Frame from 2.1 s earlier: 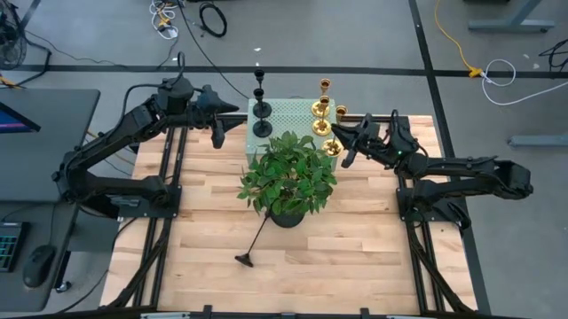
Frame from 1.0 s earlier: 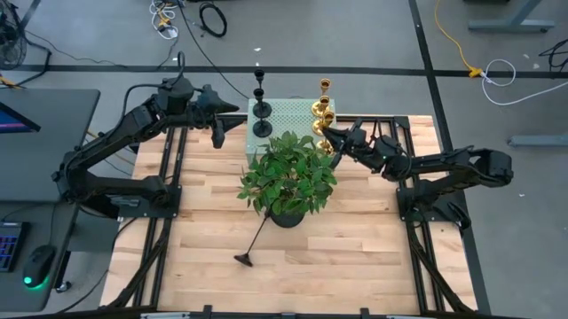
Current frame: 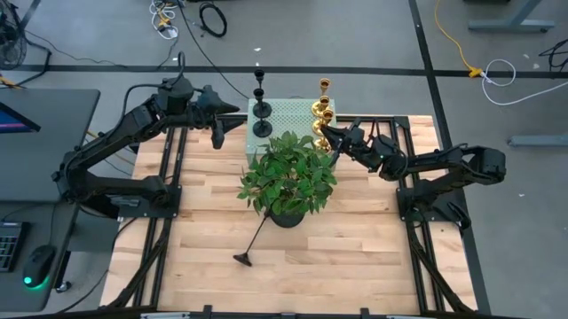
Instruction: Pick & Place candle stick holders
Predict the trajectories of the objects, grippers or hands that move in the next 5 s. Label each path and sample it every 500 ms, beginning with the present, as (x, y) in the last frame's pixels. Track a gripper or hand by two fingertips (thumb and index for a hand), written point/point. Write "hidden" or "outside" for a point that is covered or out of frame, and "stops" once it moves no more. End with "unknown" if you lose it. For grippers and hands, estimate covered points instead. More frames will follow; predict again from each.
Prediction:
robot's left gripper: (240, 110)/(244, 122) (240, 110)/(244, 122) (240, 110)/(244, 122) (240, 110)/(244, 122) (240, 110)/(244, 122) (241, 123)/(245, 134) (228, 166)/(235, 176) (236, 215)/(243, 221) (246, 235)/(254, 240) (247, 241)/(255, 245) (247, 242)/(250, 244)
robot's right gripper: (320, 127)/(320, 127) (319, 129)/(321, 125) (319, 130)/(324, 123) (322, 132)/(330, 122) (331, 148)/(336, 136) (340, 163)/(343, 149) (347, 170)/(349, 157) stops

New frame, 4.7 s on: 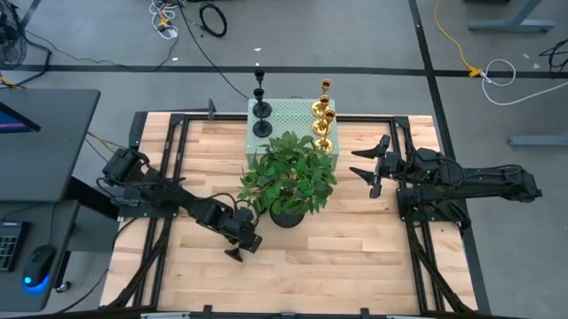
black candlestick holder: (247, 237) (246, 236) (232, 220) (220, 182) (212, 169) (208, 171) (218, 185) (232, 177) (247, 163) (250, 151) (258, 136)
robot's left gripper: (245, 241)/(253, 246) (248, 243)/(248, 243) (243, 226)/(243, 226) (227, 176)/(227, 176) (219, 166)/(219, 166) (215, 168)/(215, 168) (225, 185)/(225, 185) (253, 193)/(253, 193) (252, 167)/(252, 168) (253, 152)/(253, 152) (265, 139)/(265, 139)

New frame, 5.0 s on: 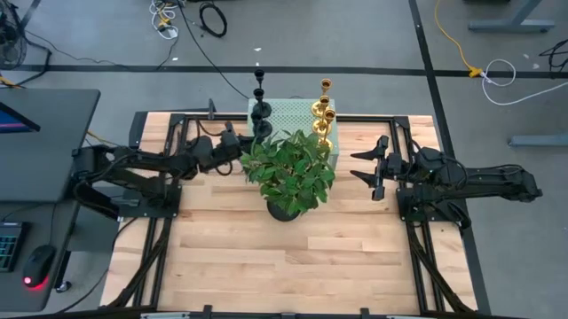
robot's left gripper: (265, 139)/(265, 139) (269, 134)/(269, 134) (269, 132)/(269, 132) (270, 132)/(270, 132) (272, 131)/(273, 133) (271, 130)/(272, 133) (269, 128)/(273, 137) (260, 129)/(264, 140) (241, 138)/(244, 150) (237, 160)/(241, 172) (231, 177)/(234, 189)
robot's right gripper: (349, 170)/(351, 155) (349, 170)/(351, 156) (349, 170)/(351, 155) (349, 170)/(351, 155) (349, 170)/(351, 156) (349, 170)/(351, 156) (349, 171)/(351, 156) (349, 171)/(351, 156) (348, 169)/(351, 154) (348, 170)/(350, 156) (345, 180)/(346, 167)

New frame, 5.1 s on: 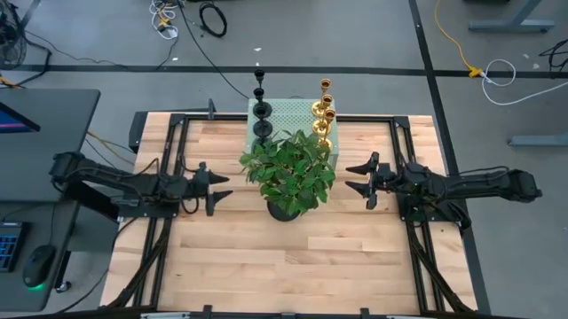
human hand: outside outside outside outside outside outside outside outside (3, 294)/(20, 276) (12, 269)/(27, 254) (9, 272)/(24, 258)
robot's left gripper: (230, 180)/(233, 191) (230, 182)/(233, 193) (228, 176)/(229, 188) (214, 161)/(214, 173) stops
robot's right gripper: (344, 181)/(346, 169) (344, 183)/(346, 171) (349, 182)/(350, 169) (371, 178)/(370, 164) (377, 176)/(374, 163) stops

